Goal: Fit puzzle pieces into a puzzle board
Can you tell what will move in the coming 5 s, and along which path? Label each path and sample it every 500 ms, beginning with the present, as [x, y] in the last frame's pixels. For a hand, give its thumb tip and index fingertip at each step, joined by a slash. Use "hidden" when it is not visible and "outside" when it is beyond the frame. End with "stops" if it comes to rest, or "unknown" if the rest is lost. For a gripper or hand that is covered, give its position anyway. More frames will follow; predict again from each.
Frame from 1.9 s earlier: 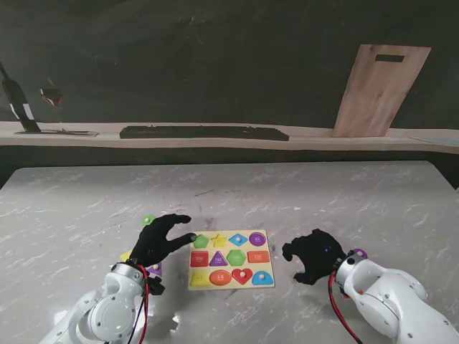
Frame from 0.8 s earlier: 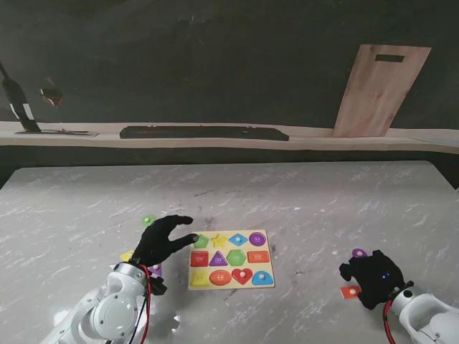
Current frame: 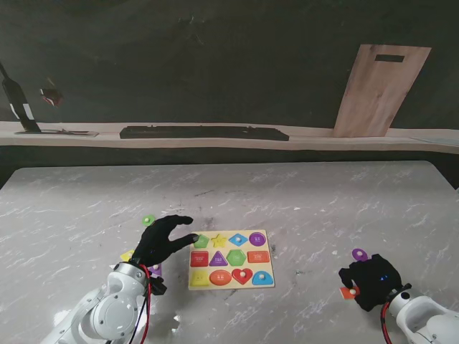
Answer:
orange rectangle puzzle piece: [352, 292] [354, 295] [337, 280] [318, 266] [295, 253] [269, 249] [261, 252] [259, 255] stops
right hand: [356, 297]/[350, 287] [356, 297]/[352, 291] [338, 283]/[335, 277] [318, 268]/[316, 263] [294, 256]/[292, 251] [268, 253]/[265, 247] [260, 255]/[258, 250] [259, 256]/[257, 251] [258, 258]/[256, 252] [256, 258]/[256, 251] [258, 254]/[263, 245]

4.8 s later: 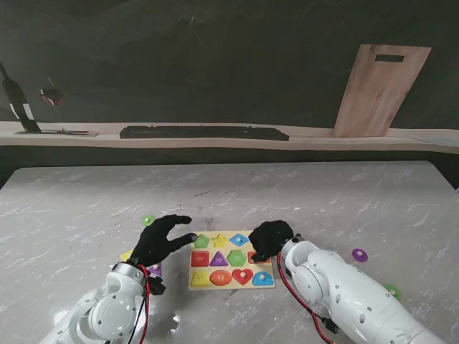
green hexagon puzzle piece: [392, 293] hidden hidden [392, 293] [392, 293] [391, 293] [391, 293] [390, 292] [386, 289] [364, 275] [315, 253]
right hand: [252, 258]/[256, 250] [269, 246]/[276, 237] [309, 250]/[311, 237] [366, 272]/[356, 257] [392, 289]/[381, 273] [399, 294]/[390, 280] [397, 294]/[389, 283] [395, 294]/[389, 285] [389, 291]/[385, 285] [366, 277]/[363, 271] [317, 254]/[314, 249]

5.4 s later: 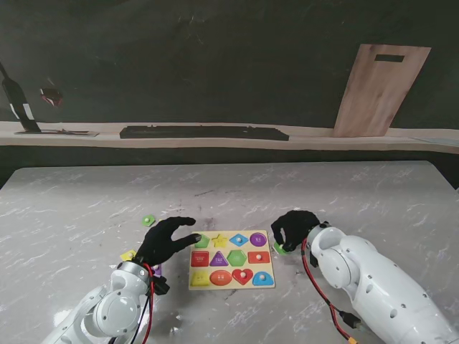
green hexagon puzzle piece: [283, 247] [253, 248] [240, 253] [236, 257] stops
right hand: [284, 248]/[280, 243] [255, 249]/[251, 244] [242, 253]/[237, 249] [239, 257]/[234, 252] [239, 258]/[234, 253] [239, 259]/[234, 253] [238, 260]/[234, 252] [233, 258]/[234, 248] [246, 243]/[248, 233] [283, 242]/[282, 231] [327, 249]/[321, 236]

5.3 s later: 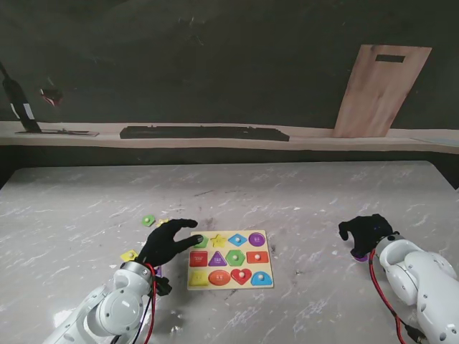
purple circle puzzle piece: [359, 254] [359, 254] [359, 254] [360, 253] [355, 252] [318, 243] [282, 235] [268, 235] [258, 238] stops
right hand: [353, 252]/[345, 239] [363, 256]/[355, 243] [363, 257]/[356, 246] [362, 255]/[357, 249] [357, 254]/[353, 248] [320, 245]/[316, 239] [283, 235]/[280, 230] [269, 235]/[265, 230] [259, 238]/[254, 232] [258, 237]/[253, 231] [254, 239]/[251, 229]

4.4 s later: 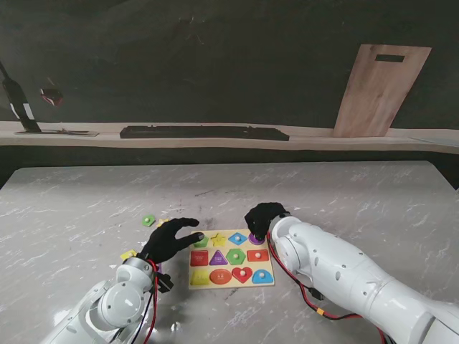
left hand: [203, 235]/[198, 223] [204, 236]/[199, 223] [201, 237]/[196, 223] [195, 239]/[190, 222] [176, 256]/[172, 235] [140, 287]/[138, 263] [130, 290]/[134, 271] [136, 288]/[138, 274] [138, 288]/[140, 276] [140, 286]/[143, 276] [142, 285]/[143, 276]
right hand: [258, 237]/[253, 231] [254, 239]/[252, 229] [250, 239]/[249, 225] [245, 238]/[245, 220] stops

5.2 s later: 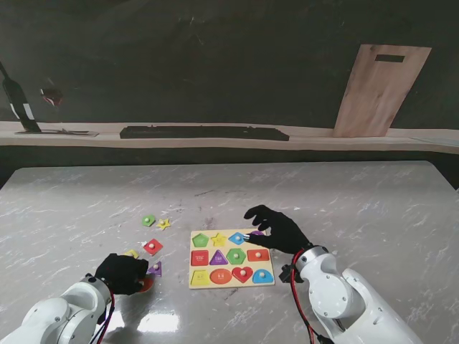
orange oval puzzle piece: [143, 285] [142, 286] [139, 290] [141, 289] [164, 274] [193, 267] [212, 267] [221, 273] stops
left hand: [142, 285]/[143, 277] [141, 287]/[142, 278] [138, 290]/[141, 282] [139, 289]/[141, 282] [162, 273]/[164, 267] [191, 267]/[193, 262] [211, 267]/[213, 262] [218, 272]/[221, 267] [219, 273]/[222, 269] [219, 275]/[223, 270] [220, 277]/[224, 270]
right hand: [244, 237]/[245, 217] [244, 237]/[245, 217] [245, 236]/[246, 216] [245, 236]/[247, 217] [247, 236]/[247, 216] [251, 234]/[251, 213] [255, 232]/[255, 211] stops

